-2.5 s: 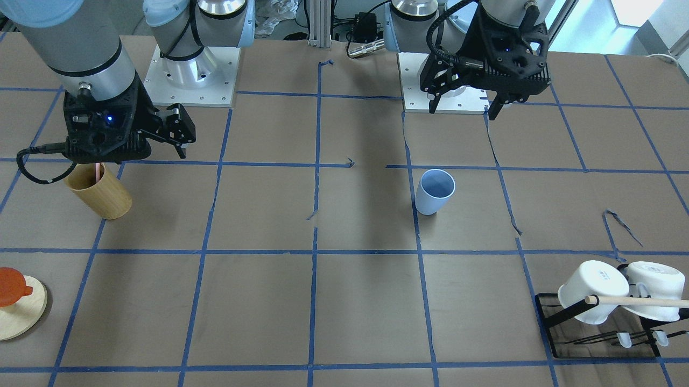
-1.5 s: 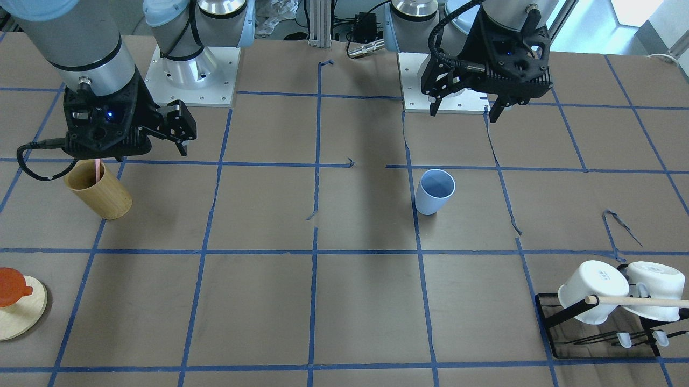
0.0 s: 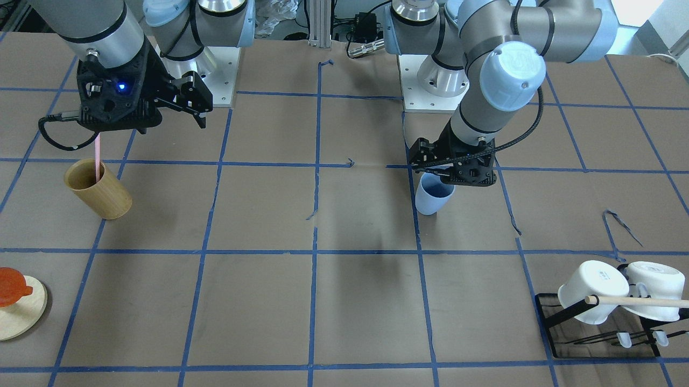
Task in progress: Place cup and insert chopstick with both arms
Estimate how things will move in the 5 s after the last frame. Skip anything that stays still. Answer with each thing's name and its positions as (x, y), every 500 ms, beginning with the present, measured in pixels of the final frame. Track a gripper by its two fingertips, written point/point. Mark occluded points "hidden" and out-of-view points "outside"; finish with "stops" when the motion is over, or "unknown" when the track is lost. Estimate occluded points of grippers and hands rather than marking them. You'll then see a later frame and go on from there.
light blue cup: (435, 191) (433, 193) (426, 197) (403, 212) (373, 221) (341, 229) (313, 236) stops
pink chopstick: (98, 164) (98, 164) (98, 164) (98, 164) (98, 164) (98, 164) (98, 164) (97, 162) (95, 159) (83, 140) (74, 123)
robot's left gripper: (459, 172)/(419, 170) (439, 184)/(411, 181) (422, 191)/(420, 191) (401, 205)/(399, 205) (335, 222)/(333, 221) (304, 233)/(302, 232) (308, 236)/(294, 235) (358, 225)/(309, 222) (420, 168)/(368, 165) (447, 134)/(397, 130) (468, 129)/(418, 126)
robot's right gripper: (203, 126)/(149, 131) (191, 128)/(140, 126) (146, 129)/(102, 119) (123, 135)/(86, 121) (114, 138)/(76, 123) (117, 141)/(86, 130) (110, 137)/(98, 132) (104, 131)/(98, 128) (101, 121)/(98, 120) (85, 102)/(81, 100) (77, 76)/(73, 74)

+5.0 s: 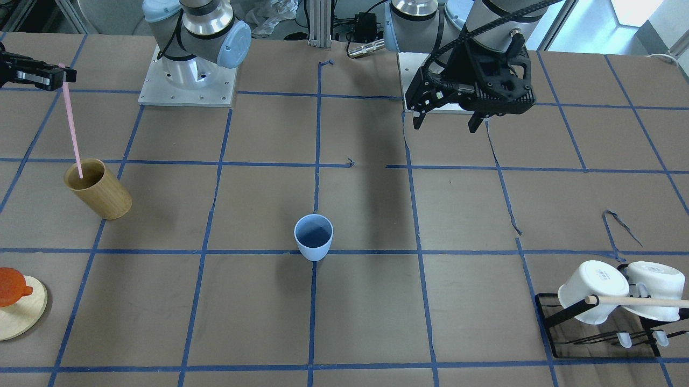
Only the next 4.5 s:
pink chopstick: (72, 123) (144, 125) (223, 138) (271, 164) (299, 193) (310, 207) stops
robot's left gripper: (468, 129)/(417, 126) (470, 129)/(420, 127) (471, 128)/(420, 125) (469, 126)/(419, 122) (467, 130)/(417, 128) (466, 129)/(416, 126) (481, 98)/(429, 96) (489, 81)/(434, 79) stops
robot's right gripper: (76, 76)/(72, 75) (139, 75)/(135, 73) (233, 90)/(230, 88) (296, 133)/(294, 130) (316, 162)/(314, 158) (319, 172)/(316, 164) (313, 176)/(293, 145) (279, 166)/(244, 146) (222, 171)/(170, 163) (190, 178)/(131, 178)

